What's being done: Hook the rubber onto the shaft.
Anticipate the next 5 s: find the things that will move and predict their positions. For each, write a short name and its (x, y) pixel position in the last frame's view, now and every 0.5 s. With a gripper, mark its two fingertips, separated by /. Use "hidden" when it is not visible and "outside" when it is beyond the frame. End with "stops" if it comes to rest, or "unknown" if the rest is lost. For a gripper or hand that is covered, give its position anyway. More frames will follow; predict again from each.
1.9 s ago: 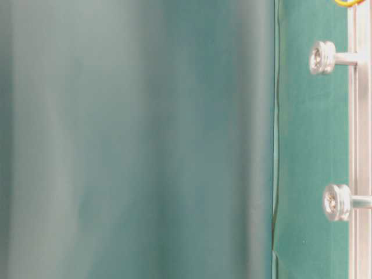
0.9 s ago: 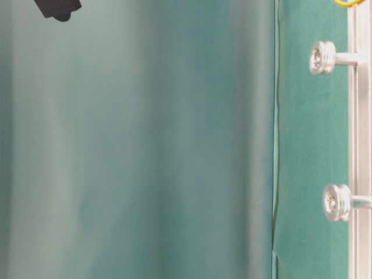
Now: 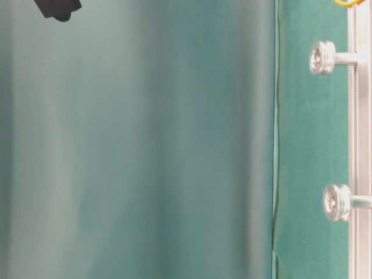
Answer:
orange rubber band: (349, 2) (349, 2) (349, 2) (349, 2) (349, 2) (350, 2) (351, 2) (352, 2) (315, 2) (279, 2) (267, 2)

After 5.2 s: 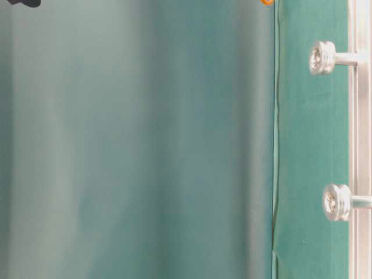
orange rubber band: (267, 2) (264, 13) (255, 32) (258, 39) (261, 47) (270, 54) (291, 44) (292, 45) (292, 45) (295, 44) (301, 41)
black robot gripper: outside outside outside outside outside (260, 20)/(259, 29) (283, 8)/(281, 17) (284, 9)/(283, 18) (284, 9)/(283, 18) (288, 4)/(287, 13) (294, 0)/(293, 3)

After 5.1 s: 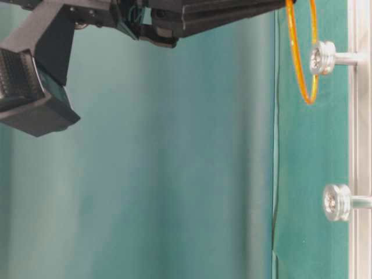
orange rubber band: (302, 41) (306, 37) (308, 41) (307, 55) (306, 69) (302, 81) (297, 90) (295, 97) (294, 104) (298, 109) (303, 122)
black robot gripper: (295, 0)/(294, 1) (301, 0)/(299, 0) (304, 14)/(303, 13) (304, 49)/(304, 44) (303, 83)/(306, 76) (295, 111)/(298, 102) (281, 136)/(285, 126) (273, 153)/(278, 144) (267, 169)/(272, 160) (267, 186)/(271, 178) (279, 213)/(283, 205)

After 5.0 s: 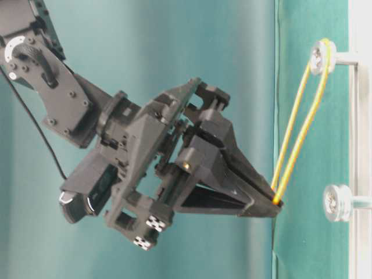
orange rubber band: (302, 122) (309, 127) (315, 130) (321, 133) (326, 137) (330, 137) (334, 137) (335, 136) (333, 135) (331, 133) (330, 133)
black robot gripper: (278, 212)/(282, 204) (296, 223)/(300, 214) (310, 228)/(314, 219) (324, 232)/(327, 224) (337, 240)/(340, 232) (346, 240)/(349, 232) (356, 240)/(359, 231) (358, 224)/(360, 216) (354, 198)/(356, 189) (350, 171)/(352, 163) (350, 162)/(352, 154)

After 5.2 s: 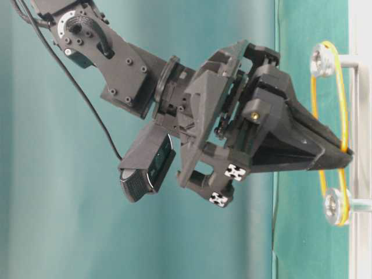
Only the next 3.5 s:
black robot gripper: (350, 160)/(353, 153) (352, 181)/(351, 134) (321, 182)/(324, 137) (263, 178)/(276, 136) (235, 169)/(248, 132) (244, 155)/(249, 136) (245, 138)/(242, 138) (204, 126)/(202, 126)

